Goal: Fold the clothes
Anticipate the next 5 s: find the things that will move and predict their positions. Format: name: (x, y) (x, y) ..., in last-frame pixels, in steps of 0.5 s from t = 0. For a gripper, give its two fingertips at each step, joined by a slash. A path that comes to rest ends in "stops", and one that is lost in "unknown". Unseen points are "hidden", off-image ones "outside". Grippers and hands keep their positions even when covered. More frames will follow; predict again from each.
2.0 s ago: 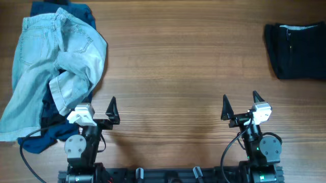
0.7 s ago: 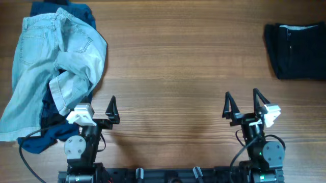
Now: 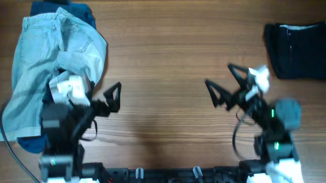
light blue denim shorts: (55, 70) (55, 70) (55, 70) (55, 70) (55, 70) (55, 70) (55, 70) (55, 70) (63, 63) (101, 59) (143, 68)
robot's left gripper: (94, 82)/(119, 83) (99, 66)/(122, 61) (56, 36)/(79, 21) (51, 59)/(69, 39) (54, 66)/(73, 46) (51, 50)/(71, 32) (37, 53)/(53, 35) (44, 57)/(55, 45) (45, 39)/(45, 39) (113, 12)/(113, 12) (159, 35)/(166, 34)
robot's right gripper: (206, 79)/(226, 63) (175, 36)/(187, 23) (140, 51)/(155, 36) (123, 48)/(139, 43) (112, 72)/(128, 69) (142, 40)/(165, 33) (145, 48)/(168, 39) (145, 47)/(168, 39) (144, 46)/(167, 38) (188, 17)/(211, 18) (203, 12)/(227, 16)

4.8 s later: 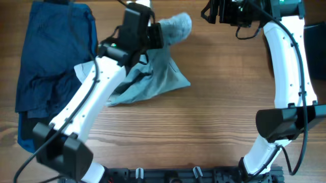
light blue denim shorts: (141, 68) (147, 68) (152, 69) (152, 69) (152, 69) (152, 69) (152, 69) (153, 69) (190, 47) (193, 53) (186, 61)
robot's left gripper: (156, 29)/(156, 29) (132, 44)/(153, 39) (92, 82)/(107, 73) (90, 86)/(101, 76) (92, 70)/(97, 66) (103, 57)/(103, 57) (92, 44)/(97, 41) (93, 46)/(99, 42) (96, 34)/(101, 30) (110, 12)/(120, 11) (114, 8)/(127, 17)
robot's right gripper: (202, 14)/(225, 17) (206, 6)/(229, 9) (200, 18)/(221, 20) (199, 20)/(220, 21) (198, 21)/(219, 21) (192, 31)/(210, 33) (187, 33)/(204, 34) (194, 39)/(195, 39) outside (201, 6)/(201, 6) (180, 31)/(181, 30)

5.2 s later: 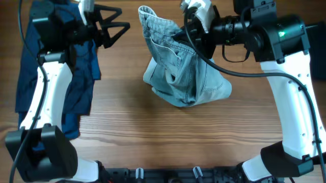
light blue denim shorts: (183, 63) (183, 63) (176, 62) (151, 61) (144, 55) (130, 51) (124, 48) (105, 40) (102, 40) (102, 39) (111, 36)
robot's left gripper: (121, 11)/(129, 25) (147, 20)/(147, 41) (151, 26)/(151, 27) (127, 23)/(127, 23) (125, 20)/(125, 20) outside outside outside outside outside outside
robot's right gripper: (175, 36)/(175, 35) (175, 36)/(175, 35) (172, 36)/(173, 34) (174, 15)/(201, 7) (181, 15)/(203, 11) (179, 18)/(200, 14) (161, 33)/(179, 28) (127, 33)/(148, 34) (111, 81)/(130, 79) (97, 90)/(117, 85) (96, 86)/(106, 83)

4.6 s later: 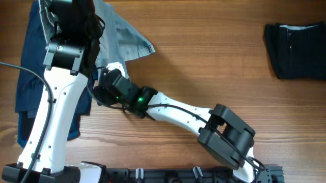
light blue denim shorts: (102, 39) (113, 35) (124, 32) (148, 34) (185, 63) (177, 70) (165, 65) (162, 64) stops
robot's left gripper: outside outside outside outside (147, 8)/(147, 8) (131, 29)/(132, 29) (122, 28)/(126, 26) (117, 33)/(144, 21) (113, 38)/(144, 28) (92, 77)/(122, 70) (101, 103)/(121, 97)
robot's right gripper: (93, 93)/(113, 86) (100, 84)/(105, 83) (158, 37)/(159, 37) (228, 23)/(228, 23) (270, 60)/(270, 60) (239, 33)/(240, 33) (223, 16)/(225, 17) (219, 20)/(241, 27) (233, 40)/(257, 46) (193, 79)/(215, 80) (188, 101)/(207, 103)

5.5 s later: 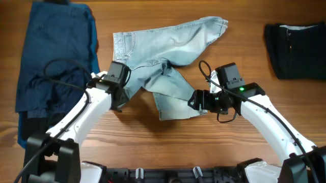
light blue denim shorts: (162, 64) (165, 61) (167, 58) (169, 57) (169, 57) (163, 61) (159, 66) (157, 73) (154, 79) stops
robot's left gripper: (104, 104)/(117, 98) (114, 90)/(114, 90) (117, 77)/(118, 77) (118, 77)/(118, 77) (119, 76)/(119, 76) (109, 73)/(109, 73) (89, 80)/(89, 80) (104, 90)/(107, 88) (100, 106)/(104, 103) (104, 107)/(104, 107) (104, 105)/(104, 105)
robot's right gripper: (189, 104)/(208, 107) (191, 110)/(207, 113) (160, 108)/(175, 100) (160, 113)/(174, 103) (164, 106)/(168, 104) (193, 93)/(194, 93) (226, 89)/(226, 89) (217, 90)/(236, 90) (214, 103)/(234, 113) (213, 106)/(224, 117) (225, 120)/(225, 120)

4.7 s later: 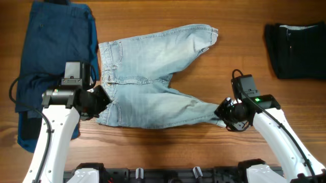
light blue denim shorts: (154, 79) (154, 79) (154, 79) (155, 77) (159, 77) (161, 78) (162, 79) (162, 79) (163, 78) (165, 78) (171, 77)
robot's left gripper: (104, 106)/(104, 106) (104, 104)/(104, 104) (100, 105)/(108, 100) (100, 105)/(108, 100) (100, 104)/(108, 99) (100, 104)/(108, 98) (100, 103)/(108, 98) (99, 104)/(108, 98) (100, 103)/(108, 97) (100, 103)/(108, 97) (100, 100)/(108, 94)
robot's right gripper: (216, 114)/(225, 122) (227, 110)/(228, 110) (223, 112)/(237, 126) (225, 105)/(226, 106) (234, 105)/(235, 105) (222, 107)/(243, 120) (212, 83)/(227, 89) (202, 103)/(217, 108) (202, 99)/(217, 103) (206, 78)/(219, 82) (219, 73)/(237, 80)

